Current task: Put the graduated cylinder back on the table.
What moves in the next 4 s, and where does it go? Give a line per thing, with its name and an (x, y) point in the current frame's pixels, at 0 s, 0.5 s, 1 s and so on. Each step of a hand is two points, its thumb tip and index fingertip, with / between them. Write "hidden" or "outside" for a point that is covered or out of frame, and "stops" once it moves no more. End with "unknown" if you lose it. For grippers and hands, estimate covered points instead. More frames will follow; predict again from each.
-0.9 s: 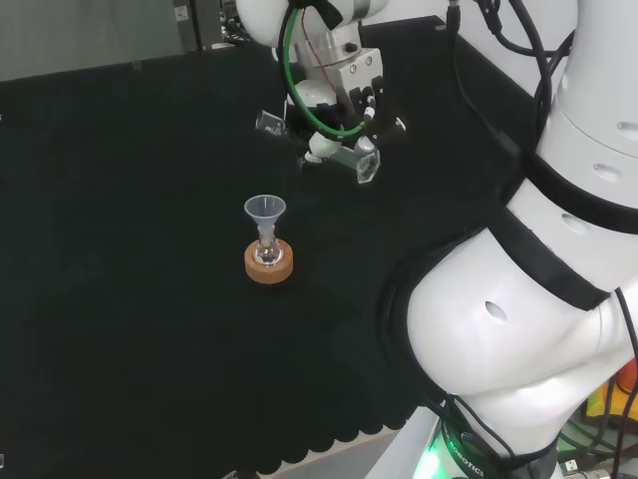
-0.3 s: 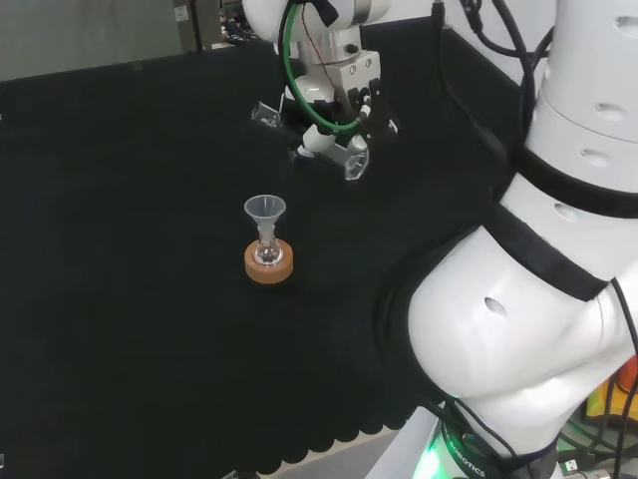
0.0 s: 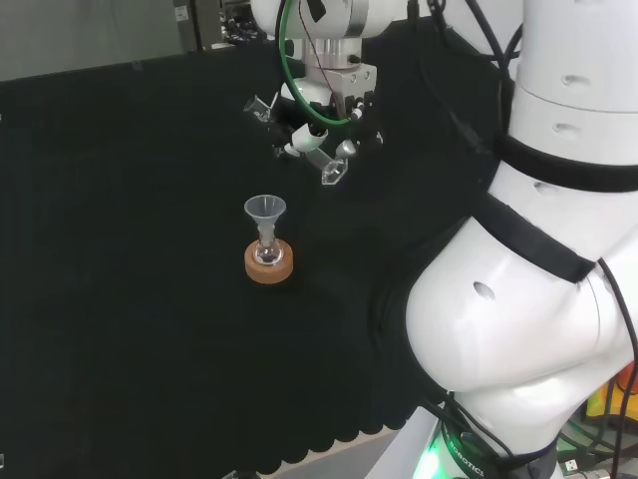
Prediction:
clear graduated cylinder: (295, 140) (285, 133) (282, 129) (278, 125) (277, 123) (280, 125) (284, 127) stops
five-fingered robot hand: (277, 153)/(271, 116) (269, 142)/(262, 110) (266, 136)/(261, 107) (262, 130)/(260, 105) (261, 128)/(261, 104) (263, 130)/(264, 106) (267, 132)/(269, 108) (271, 124)/(272, 94) (275, 115)/(275, 74)

